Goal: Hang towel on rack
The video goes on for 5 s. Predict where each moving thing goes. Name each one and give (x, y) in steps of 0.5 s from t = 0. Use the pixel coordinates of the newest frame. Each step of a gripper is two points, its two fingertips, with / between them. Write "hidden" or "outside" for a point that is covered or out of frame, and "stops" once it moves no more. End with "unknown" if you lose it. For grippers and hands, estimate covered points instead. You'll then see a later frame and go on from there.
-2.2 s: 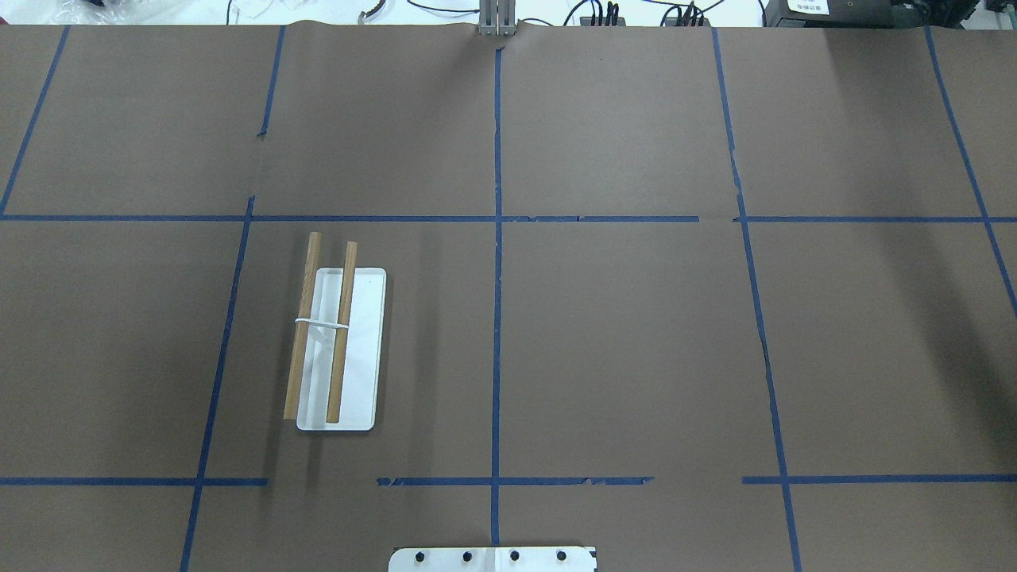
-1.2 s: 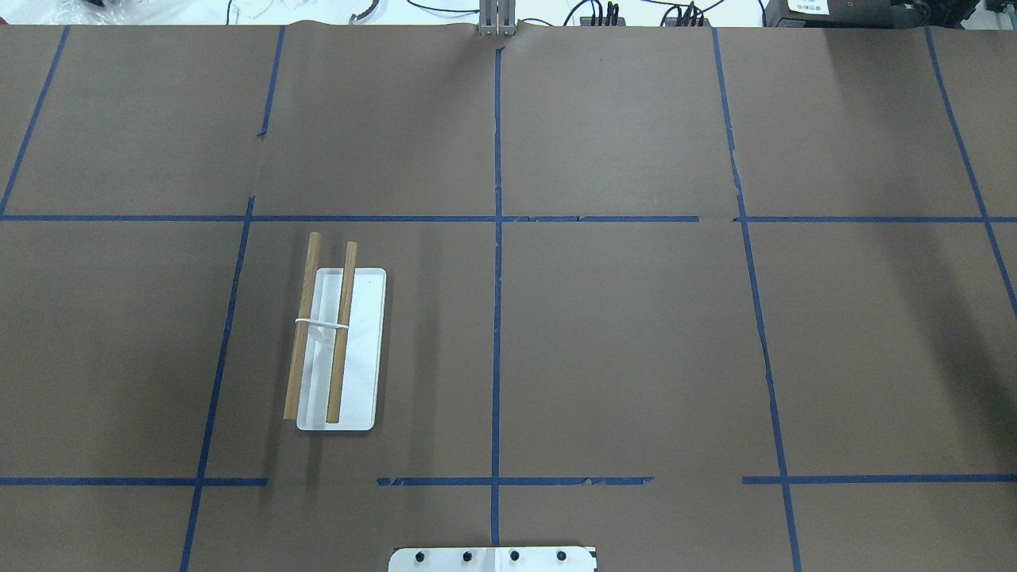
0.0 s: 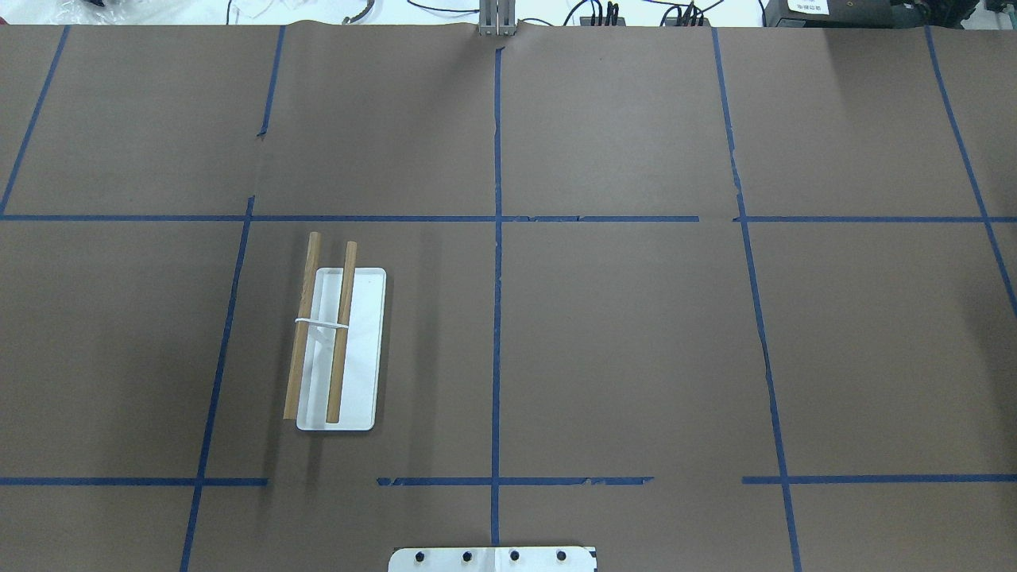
purple towel: hidden hidden hidden hidden hidden hidden (887, 211) (692, 225) (586, 257) (549, 265) (519, 273)
robot's left gripper: outside outside outside outside outside outside (87, 132)/(137, 131) (274, 179)/(324, 152) (381, 206)/(427, 159) (430, 215)/(477, 163) (464, 231)/(512, 176)
robot's right gripper: outside outside outside outside outside outside (930, 171)/(933, 172) (692, 190)/(695, 190) (583, 216)/(585, 217) (534, 229)/(537, 230) (515, 238)/(518, 239)

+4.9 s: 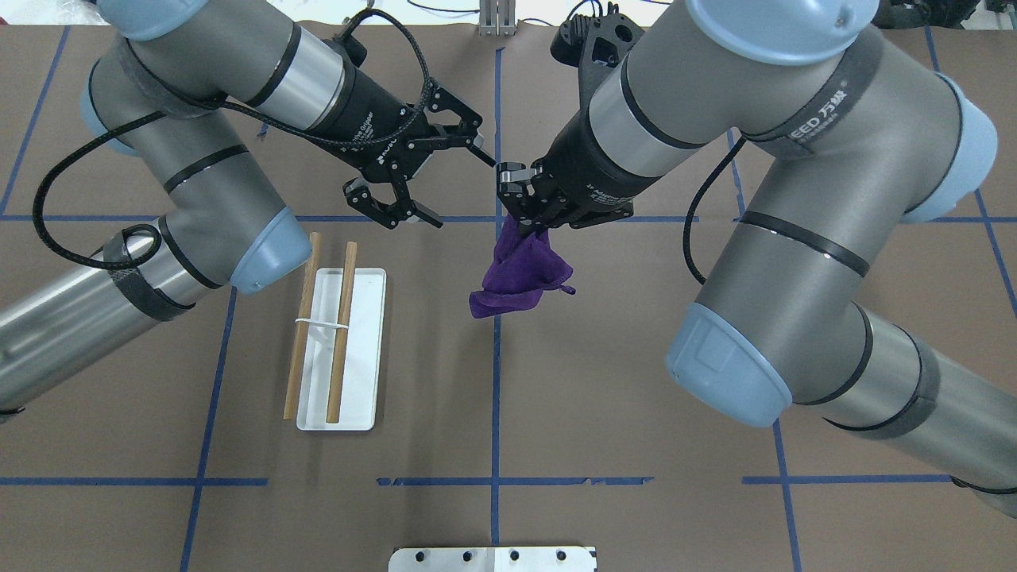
purple towel: (520, 272) (516, 276) (513, 280) (514, 281) (413, 294) (336, 285) (315, 280) (315, 281) (322, 280) stops
robot's left gripper: (459, 226)/(507, 171) (485, 252)/(531, 202) (512, 242)/(522, 231) (512, 237)/(515, 234) (420, 268)/(423, 266) (318, 262)/(321, 261) (270, 265)/(276, 263) (244, 271)/(282, 259) (218, 249)/(266, 231) (138, 191)/(185, 185) outside/(21, 163)
robot's right gripper: (518, 237)/(521, 237) (509, 238)/(512, 238) (513, 241)/(516, 241) (512, 238)/(544, 241) (577, 213)/(652, 224) (622, 194)/(693, 205) (631, 194)/(702, 204) (640, 194)/(711, 205) (698, 176)/(768, 185) (837, 156)/(904, 161) (1014, 150)/outside

